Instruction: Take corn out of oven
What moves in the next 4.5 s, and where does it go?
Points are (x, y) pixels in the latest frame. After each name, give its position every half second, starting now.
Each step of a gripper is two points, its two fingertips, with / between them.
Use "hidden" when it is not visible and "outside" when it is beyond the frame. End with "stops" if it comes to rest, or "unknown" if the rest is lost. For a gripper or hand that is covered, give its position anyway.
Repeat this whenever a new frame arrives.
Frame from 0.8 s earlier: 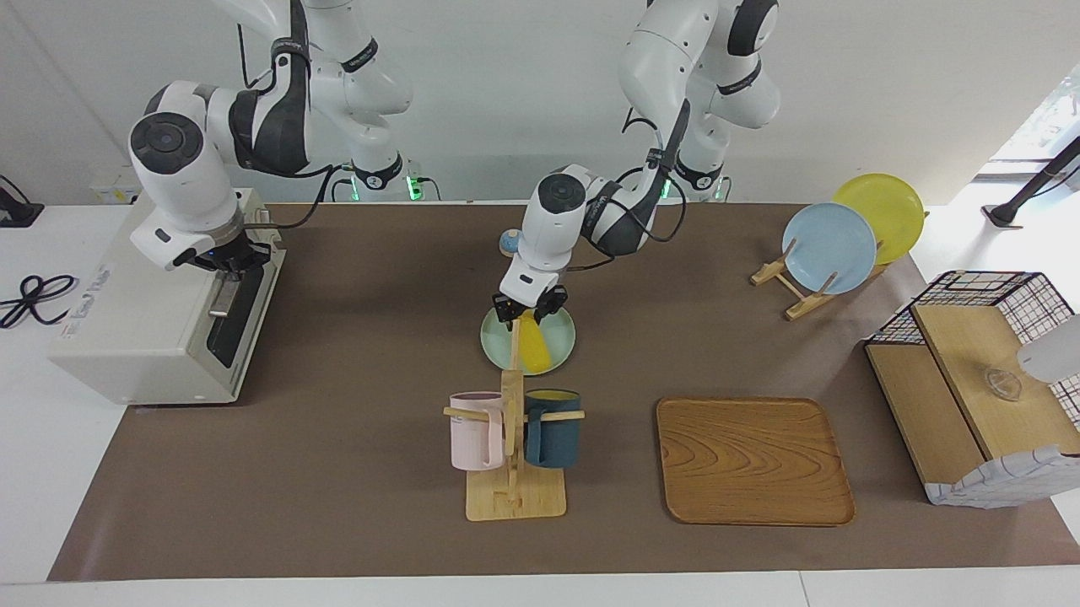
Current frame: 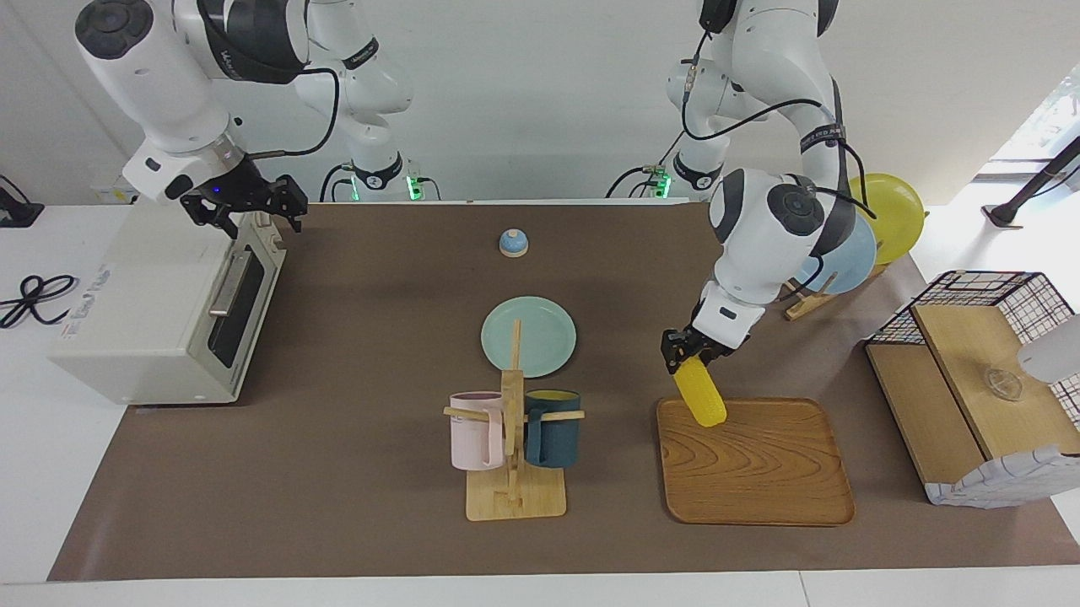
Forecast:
yellow corn cob: (697, 386) (714, 407) (734, 431) (758, 460) stops
robot's left gripper: (675, 372)/(700, 368) (692, 377)/(717, 373) (710, 424)/(735, 419) (741, 451)/(767, 449) (736, 454)/(761, 453) (734, 446)/(782, 443) (788, 373)/(840, 368) (814, 266)/(869, 262) (825, 225)/(876, 219) (817, 228)/(869, 223)
robot's right gripper: (237, 234)/(296, 228) (262, 235)/(321, 226) (273, 231)/(333, 224) (298, 229)/(358, 223) (288, 228)/(347, 224) (279, 229)/(338, 225) (285, 232)/(345, 227) (276, 230)/(336, 226) stops

